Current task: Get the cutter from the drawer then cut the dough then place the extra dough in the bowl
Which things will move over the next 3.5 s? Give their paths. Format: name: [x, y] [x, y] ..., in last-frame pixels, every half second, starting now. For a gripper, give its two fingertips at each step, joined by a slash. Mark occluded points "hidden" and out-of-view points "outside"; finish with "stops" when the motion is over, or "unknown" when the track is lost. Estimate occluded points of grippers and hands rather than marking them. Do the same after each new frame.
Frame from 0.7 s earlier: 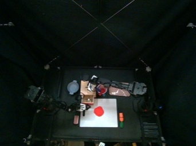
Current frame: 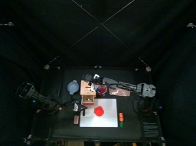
left gripper: [87, 107]/[87, 109] [85, 105]/[84, 109] [83, 102]/[82, 109] [81, 100]/[80, 110] stops
right gripper: [89, 89]/[90, 86] [89, 93]/[90, 90] [88, 98]/[89, 94] [88, 101]/[88, 97] [88, 101]/[88, 98] [88, 100]/[88, 98] [91, 99]/[91, 97] [97, 96]/[97, 95]

